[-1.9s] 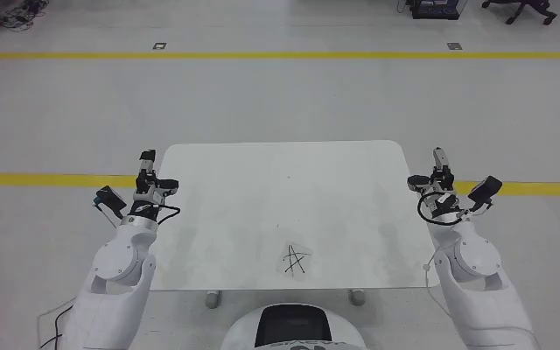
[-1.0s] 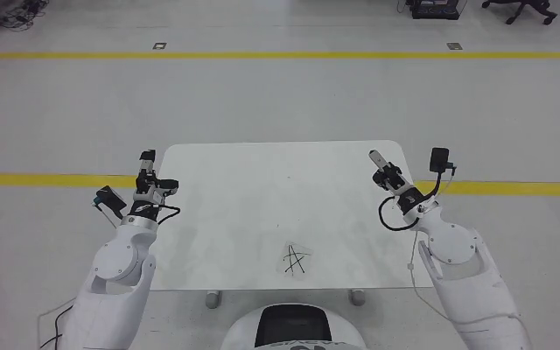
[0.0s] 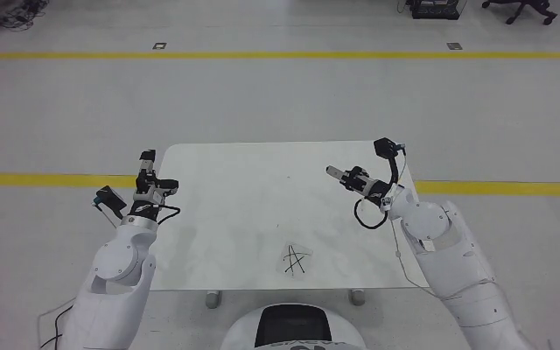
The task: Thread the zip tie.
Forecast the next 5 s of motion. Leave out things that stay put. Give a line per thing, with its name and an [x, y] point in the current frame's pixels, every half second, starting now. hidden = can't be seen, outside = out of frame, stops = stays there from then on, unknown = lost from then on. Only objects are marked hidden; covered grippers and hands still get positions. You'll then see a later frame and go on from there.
robot's right gripper: [342, 172] [321, 192] [319, 194] [319, 194] [304, 208] [301, 212] [295, 235] [297, 242] [295, 245] [293, 248] [289, 254]

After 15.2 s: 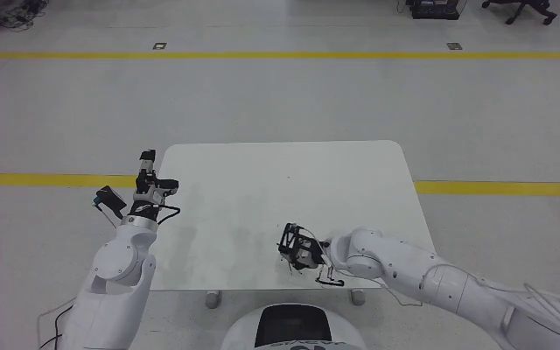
black zip tie: [293, 258] [288, 250] [288, 250] [289, 243] [292, 231] [295, 222] [301, 221] [305, 220] [308, 219] [307, 215] [306, 209]
robot's left gripper: [159, 171] [159, 171] [159, 171] [165, 168] [193, 172] [212, 177] [229, 184] [240, 194] [247, 204] [259, 204] [261, 196]
robot's right gripper: [285, 254] [287, 248] [287, 248] [287, 242] [291, 228] [295, 226] [298, 224] [303, 224] [308, 221] [306, 215] [305, 208]

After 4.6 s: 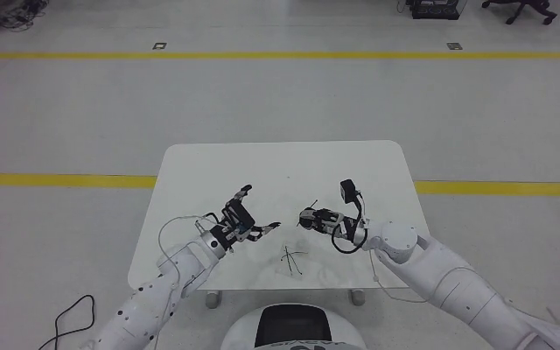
black zip tie: [307, 213] [306, 208] [304, 202] [302, 200] [300, 198] [300, 197] [299, 197] [298, 197] stops
robot's left gripper: [259, 205] [263, 197] [266, 196] [270, 197] [274, 195] [280, 196] [279, 195] [280, 195] [279, 194] [281, 195] [283, 198]
robot's right gripper: [305, 215] [304, 206] [302, 201] [299, 199] stops

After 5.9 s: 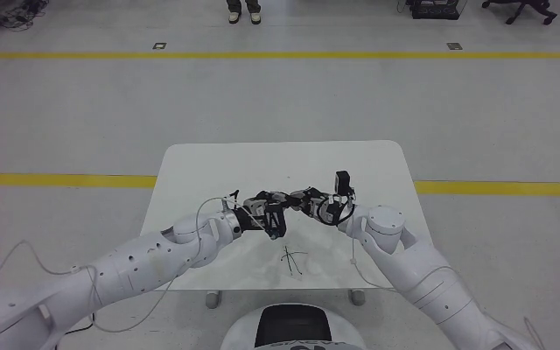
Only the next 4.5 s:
black zip tie: [292, 196] [292, 196] [291, 197] [290, 201] [284, 198] [271, 194] [273, 199] [275, 202] [277, 206] [277, 207]
robot's left gripper: [285, 200] [287, 202] [284, 202] [279, 206] [273, 200] [260, 196] [263, 202] [262, 203] stops
robot's right gripper: [296, 195] [296, 194] [297, 194] [309, 199] [312, 202] [317, 203] [321, 211] [320, 213] [329, 224] [329, 228]

